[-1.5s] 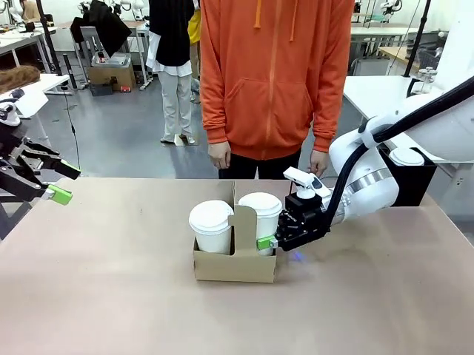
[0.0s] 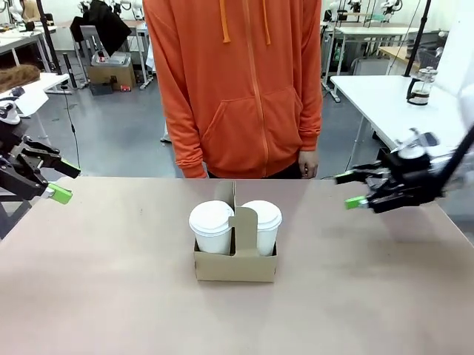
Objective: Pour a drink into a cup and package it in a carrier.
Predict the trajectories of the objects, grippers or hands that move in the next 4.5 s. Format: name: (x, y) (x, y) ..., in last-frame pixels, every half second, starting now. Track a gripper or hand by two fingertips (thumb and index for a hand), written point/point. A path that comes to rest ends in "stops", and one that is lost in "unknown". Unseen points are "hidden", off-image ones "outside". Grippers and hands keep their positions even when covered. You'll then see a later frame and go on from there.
brown cardboard cup carrier: (235, 239) (235, 239) (235, 239) (241, 233) (270, 203) (299, 173) (369, 130) (420, 100) (427, 98) (434, 95)
white lidded paper cup: (213, 232) (213, 232) (213, 232) (220, 226) (255, 196) (291, 166) (375, 123) (433, 95) (431, 94) (429, 92)
white lidded paper cup: (260, 231) (260, 231) (260, 231) (265, 224) (290, 191) (315, 158) (369, 116) (411, 90) (425, 89) (438, 88)
hand on the left: (207, 195)/(201, 201) (216, 186)/(211, 192) (226, 176)/(221, 183) (240, 164)/(236, 171) (274, 143)/(269, 151) (309, 123)/(302, 131) (384, 92)/(379, 99) (425, 81)/(421, 88) (400, 105)/(395, 112) (375, 129)/(369, 137)
hand on the right: (303, 175)/(308, 178) (308, 176)/(313, 180) (312, 178)/(317, 182) (316, 180)/(321, 184) outside outside outside outside outside outside
robot's right gripper: (336, 184)/(345, 204) (403, 182)/(400, 195) stops

